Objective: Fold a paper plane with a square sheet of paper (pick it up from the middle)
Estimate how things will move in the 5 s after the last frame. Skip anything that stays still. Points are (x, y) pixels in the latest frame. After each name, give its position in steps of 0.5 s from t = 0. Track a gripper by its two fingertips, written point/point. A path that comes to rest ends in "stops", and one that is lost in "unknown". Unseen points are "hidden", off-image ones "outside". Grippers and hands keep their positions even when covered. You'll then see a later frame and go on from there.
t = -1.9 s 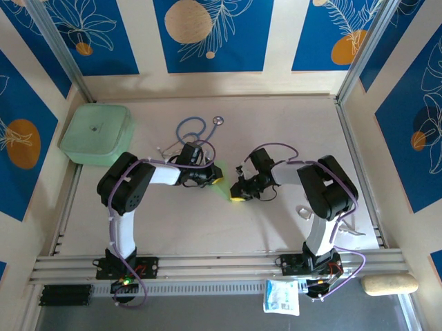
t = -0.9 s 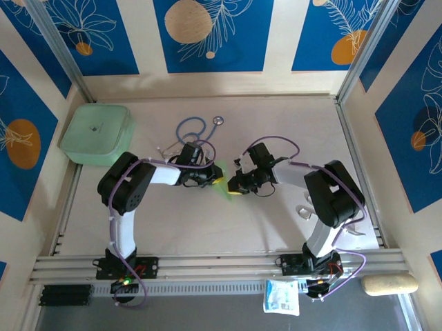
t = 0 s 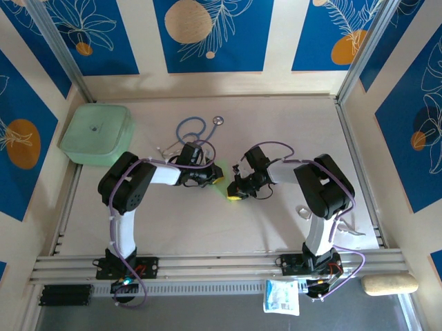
robot's left gripper: (223, 177)/(224, 177) (223, 177)/(224, 177) (223, 177)/(224, 177) (223, 177)/(224, 177) (223, 177)/(224, 177) (223, 178)/(223, 178) (223, 178)/(224, 178) (223, 178)/(224, 177) (222, 177)/(224, 176) (227, 187)/(228, 187) (223, 188)/(224, 188)

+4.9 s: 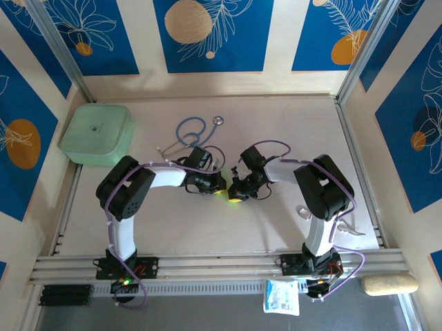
robot's left gripper: (225, 189)/(225, 189) (216, 177)/(217, 177) (203, 168)/(204, 168) (214, 171)/(215, 171) (216, 178)/(216, 177) (216, 178)/(216, 177) (214, 178)/(215, 178) (214, 177)/(215, 176) (198, 157)/(209, 153) (180, 176)/(197, 165) (182, 172)/(199, 160)
robot's right gripper: (230, 201)/(231, 201) (231, 201)/(231, 201) (231, 201)/(231, 201) (232, 202)/(232, 202) (232, 198)/(232, 198) (223, 189)/(223, 189) (229, 196)/(229, 197) (240, 203)/(240, 203) (230, 174)/(234, 175) (224, 175)/(228, 176) (224, 176)/(228, 177)

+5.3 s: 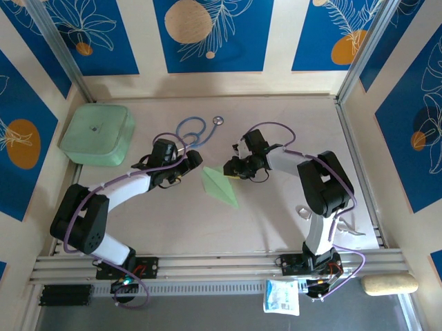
green folded paper: (219, 184) (219, 184) (219, 185) (217, 179) (218, 168) (219, 160) (216, 159) (209, 158) (202, 158) (203, 163) (203, 167)
robot's left gripper: (182, 172)/(199, 160) (184, 172)/(201, 160) (186, 173)/(202, 161) (196, 173)/(210, 162) (218, 169)/(224, 162) (224, 163)/(227, 159) (225, 162)/(227, 159) (223, 160)/(224, 159) (207, 159)/(209, 159) (193, 158)/(194, 158) (198, 164)/(199, 164)
robot's right gripper: (225, 174)/(230, 175) (225, 177)/(230, 178) (224, 177)/(225, 178) (224, 169)/(224, 169) (226, 155)/(226, 155) (228, 152)/(228, 152) (228, 151)/(229, 152) (239, 146)/(244, 151) (255, 145)/(263, 150) (264, 148)/(273, 153) (269, 149)/(278, 155)

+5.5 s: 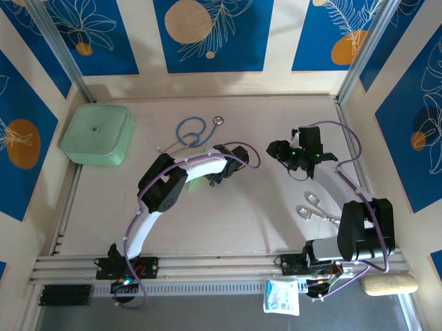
green folded paper: (203, 172) (204, 172) (206, 172) (211, 172) (220, 174) (229, 176) (231, 176) (231, 176) (234, 174) stops
robot's left gripper: (201, 170)/(205, 172) (218, 175)/(226, 178) (210, 174)/(218, 174) (197, 177)/(203, 176) (211, 179)/(214, 179) (221, 179)/(224, 179) (222, 184)/(222, 184) (220, 185)/(220, 185) (224, 185)/(224, 185) stops
robot's right gripper: (270, 151)/(278, 157) (269, 153)/(277, 160) (266, 155)/(273, 162) (261, 158)/(269, 165) (256, 162)/(263, 168) (239, 174)/(244, 178) (239, 172)/(247, 178) (242, 174)/(249, 180) (243, 181)/(249, 187) (242, 181)/(247, 186) (239, 176)/(244, 180)

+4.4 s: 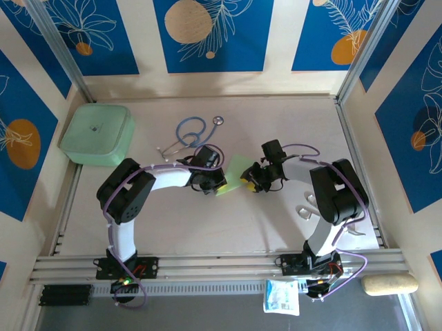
green folded paper: (235, 174) (234, 173) (235, 173) (235, 173) (235, 173) (237, 174) (239, 175) (241, 176) (242, 177) stops
robot's left gripper: (224, 186)/(225, 185) (225, 186)/(225, 186) (225, 186)/(225, 186) (225, 185)/(225, 185) (224, 185)/(225, 185) (216, 177)/(224, 174) (225, 178)/(237, 186) (232, 183)/(239, 193) (234, 184)/(238, 190) stops
robot's right gripper: (242, 181)/(248, 186) (240, 178)/(245, 183) (241, 173)/(245, 177) (242, 175)/(245, 178) (239, 176)/(242, 179) (243, 176)/(243, 176) (245, 176)/(245, 176) (248, 176)/(248, 177) (248, 176)/(248, 177) (246, 178)/(251, 184) (246, 180)/(248, 183)

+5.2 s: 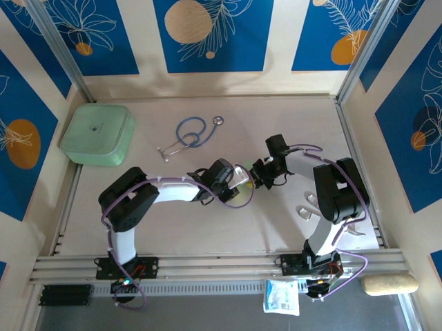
robot's left gripper: (234, 186)/(237, 191) (231, 188)/(236, 195) (231, 188)/(237, 195) (232, 188)/(236, 193) (233, 191)/(235, 193) (236, 191)/(237, 191) (242, 192)/(243, 192) stops
robot's right gripper: (246, 181)/(248, 184) (247, 183)/(247, 184) (247, 184)/(248, 184) (247, 184)/(248, 184) (245, 180)/(251, 187) (257, 162)/(264, 172) (259, 169)/(267, 177) (253, 177)/(262, 184) (249, 180)/(258, 185) stops

